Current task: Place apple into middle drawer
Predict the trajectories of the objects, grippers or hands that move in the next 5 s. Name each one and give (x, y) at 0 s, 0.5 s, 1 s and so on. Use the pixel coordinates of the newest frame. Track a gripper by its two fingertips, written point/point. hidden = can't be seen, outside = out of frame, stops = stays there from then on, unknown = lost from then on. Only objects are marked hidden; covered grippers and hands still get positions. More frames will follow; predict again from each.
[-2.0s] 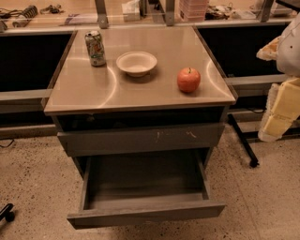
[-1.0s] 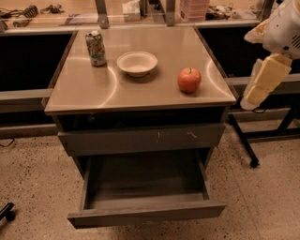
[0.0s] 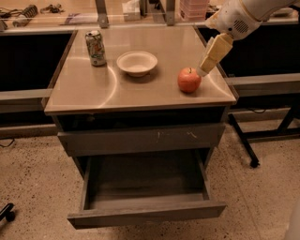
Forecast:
red apple: (188, 80) (188, 80) (188, 80) (188, 80) (188, 80) (188, 80) (188, 76) (189, 77) (189, 78) (192, 88) (194, 98)
robot gripper with yellow fingers: (201, 74)/(205, 24) (189, 77)/(195, 33) (185, 82)/(193, 41) (184, 86)/(193, 48) (185, 91)/(194, 53) (185, 94)/(193, 60) (185, 89)/(187, 69) (185, 90)/(187, 69) (186, 92)/(187, 68) (189, 103)/(189, 78) (192, 114)/(191, 87)

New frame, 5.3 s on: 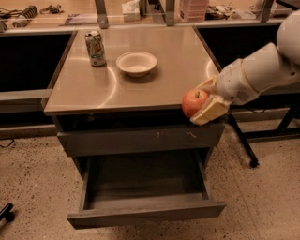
red apple: (196, 104) (195, 130) (195, 156) (191, 174) (183, 175) (175, 175) (167, 177) (163, 180) (165, 185) stops
robot gripper with yellow fingers: (194, 121)/(193, 93) (193, 147)/(192, 119) (191, 172)/(191, 146) (188, 189)/(188, 163) (180, 189)/(180, 164) (172, 190)/(172, 164) (165, 191)/(165, 166) (161, 193)/(162, 169) (163, 197)/(164, 173) (163, 195)/(164, 172) (163, 194)/(163, 171)

